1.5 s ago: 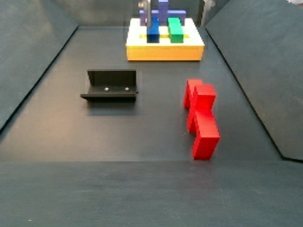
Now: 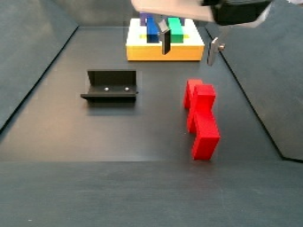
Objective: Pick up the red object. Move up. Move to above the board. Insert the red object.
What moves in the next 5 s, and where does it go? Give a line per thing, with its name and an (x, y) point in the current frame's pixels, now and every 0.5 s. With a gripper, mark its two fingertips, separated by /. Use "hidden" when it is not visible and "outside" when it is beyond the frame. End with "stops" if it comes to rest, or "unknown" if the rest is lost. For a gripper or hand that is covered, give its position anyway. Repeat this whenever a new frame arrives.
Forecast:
gripper: (166, 51)/(207, 61) (172, 50)/(205, 66) (178, 50)/(201, 70) (194, 66)/(208, 90) (205, 78)/(214, 106) (199, 83)/(206, 112) (193, 87)/(201, 115) (196, 88)/(204, 116) (197, 88)/(205, 116) (199, 93)/(202, 106) (197, 92)/(200, 105)

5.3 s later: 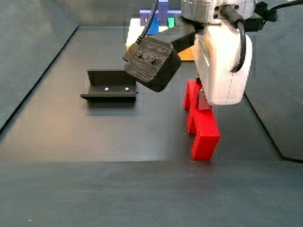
red three-pronged block: (202, 119) (201, 117) (221, 60) (229, 18) (216, 2) hidden hidden hidden hidden hidden (163, 1)
gripper: (199, 93)/(202, 106) (199, 89)/(202, 101) (209, 45)/(215, 56) outside outside outside outside outside outside outside outside

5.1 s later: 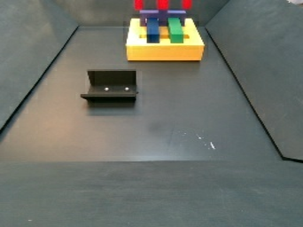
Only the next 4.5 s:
red three-pronged block: (163, 1) (163, 4) (164, 9) (164, 10) (165, 11) (165, 12) (165, 18) (166, 21) (165, 24) (165, 28)
gripper: outside outside outside outside outside (158, 0)/(171, 0) (158, 8)/(170, 8) (158, 10)/(171, 10) (158, 11)/(170, 11) (158, 19)/(170, 19)

